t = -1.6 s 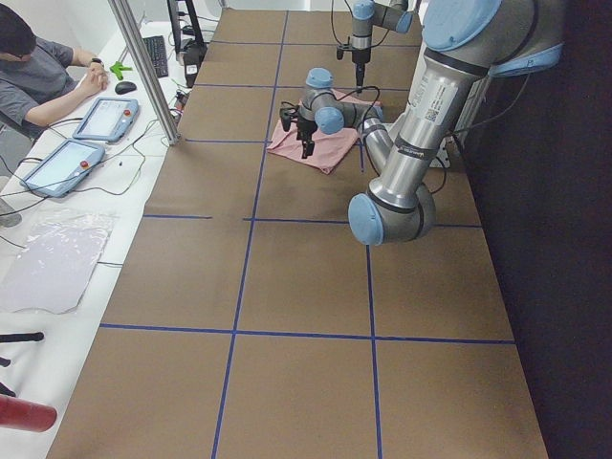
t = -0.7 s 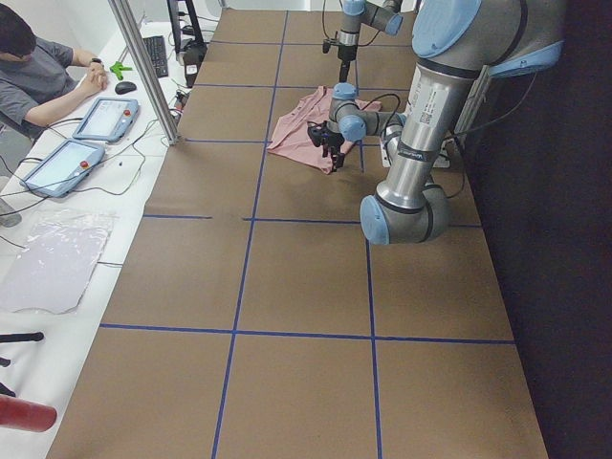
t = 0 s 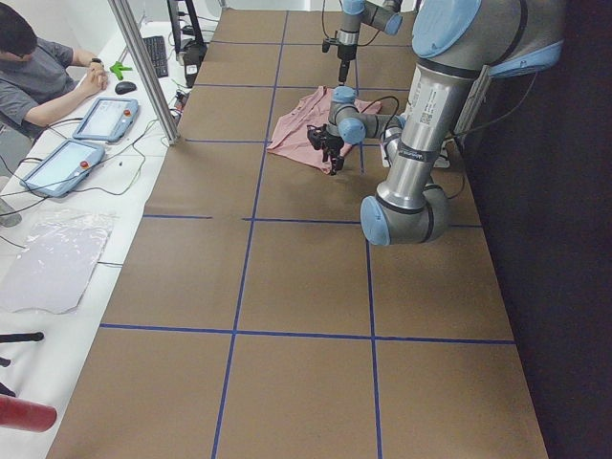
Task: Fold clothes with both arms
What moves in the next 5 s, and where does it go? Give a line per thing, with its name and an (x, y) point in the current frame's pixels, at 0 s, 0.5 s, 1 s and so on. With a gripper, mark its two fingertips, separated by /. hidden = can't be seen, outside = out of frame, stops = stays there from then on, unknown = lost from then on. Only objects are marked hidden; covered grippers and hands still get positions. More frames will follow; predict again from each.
pink shirt: (320, 130) (317, 132) (314, 133) (311, 135) (299, 143) (287, 150) (284, 151) (280, 152) stops
robot's left gripper: (333, 175)/(325, 163) (332, 174)/(327, 166) (328, 169)/(328, 169) (303, 172)/(303, 172) (262, 174)/(262, 174) (226, 169)/(226, 169) (216, 160)/(215, 158) (230, 169)/(228, 151) (262, 170)/(257, 149) (316, 169)/(305, 152) (343, 174)/(329, 160)

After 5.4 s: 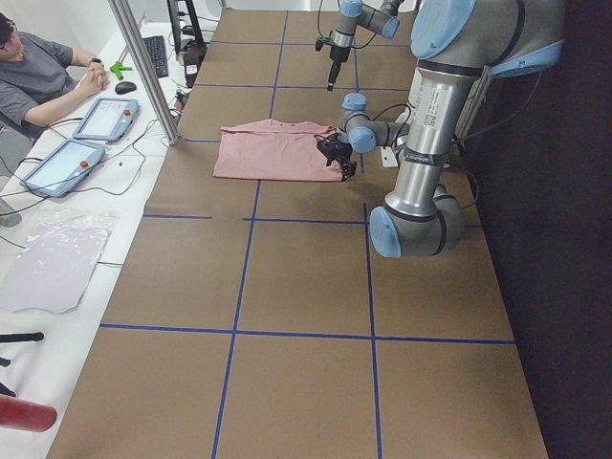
robot's left gripper: (342, 182)/(329, 169) (342, 184)/(328, 171) (342, 184)/(329, 171) (341, 182)/(331, 172) (339, 180)/(332, 174) (337, 179)/(336, 178) (339, 171)/(338, 171) (340, 163)/(340, 163) stops
robot's right gripper: (329, 91)/(332, 83) (329, 90)/(332, 83) (328, 90)/(331, 82) (327, 89)/(330, 82) (327, 89)/(330, 82) (327, 89)/(330, 82) (327, 91)/(331, 83) (325, 108)/(330, 99) (322, 123)/(329, 113) (320, 128)/(328, 118) (324, 131)/(332, 120)

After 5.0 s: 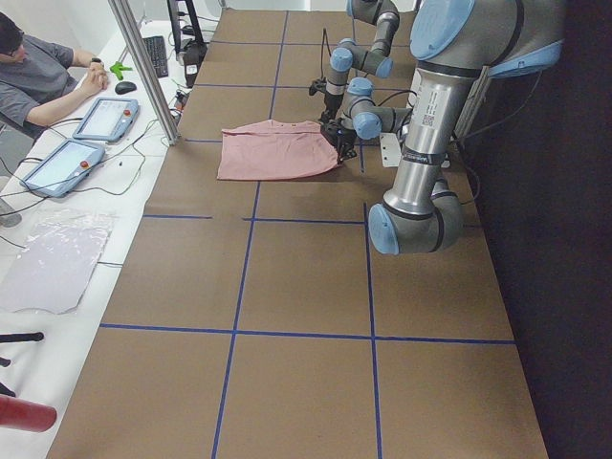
pink shirt: (279, 150) (280, 150) (280, 150) (284, 149) (291, 147) (297, 145) (304, 143) (306, 143) (301, 145) (296, 145) (291, 145)
robot's left gripper: (339, 164)/(339, 163) (339, 164)/(339, 164) (339, 164)/(339, 164) (339, 164)/(339, 164) (341, 158)/(341, 158) (351, 150)/(351, 150) (365, 143)/(365, 143) (361, 144)/(361, 144) (350, 143)/(349, 143) (337, 148)/(336, 147) (327, 149)/(326, 148)
robot's right gripper: (324, 131)/(332, 120) (325, 131)/(331, 123) (327, 129)/(328, 128) (327, 129)/(328, 128) (328, 125)/(329, 124) (342, 116)/(342, 115) (350, 112)/(350, 111) (345, 111)/(346, 111) (334, 111)/(334, 111) (323, 109)/(323, 109) (313, 114)/(313, 113)

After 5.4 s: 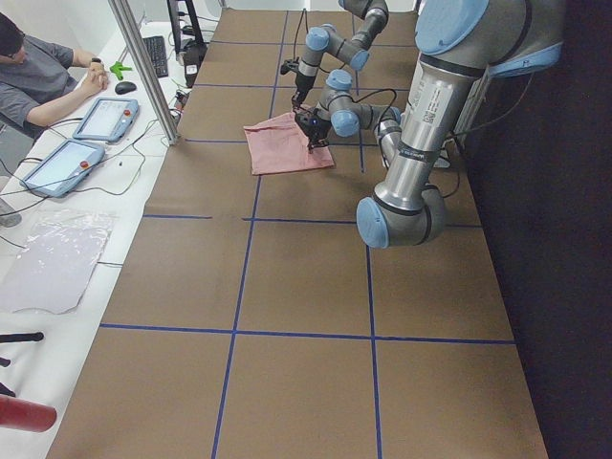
pink shirt: (287, 144) (277, 144) (267, 143) stops
robot's left gripper: (309, 149)/(309, 149) (268, 162)/(268, 161) (248, 169)/(243, 160) (248, 167)/(239, 147) (241, 170)/(240, 148) (225, 200)/(234, 178) (214, 258)/(236, 237) (235, 309)/(255, 282) (243, 321)/(261, 292) (248, 327)/(263, 296) (248, 327)/(263, 296)
robot's right gripper: (295, 112)/(295, 112) (255, 117)/(256, 117) (231, 114)/(238, 111) (222, 102)/(235, 96) (244, 63)/(250, 51) (280, 25)/(279, 14) (303, 4)/outside (306, 2)/outside (309, 6)/outside stops

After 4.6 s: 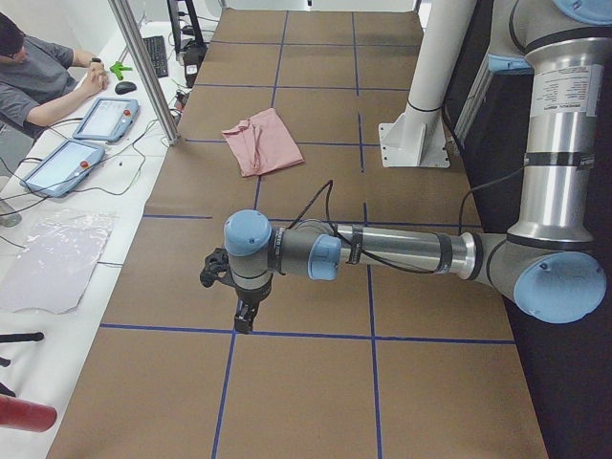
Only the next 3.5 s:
robot's right gripper: (310, 7)/(310, 0) (310, 6)/outside (309, 6)/outside (309, 5)/outside (306, 5)/outside (298, 8)/(298, 1) stops

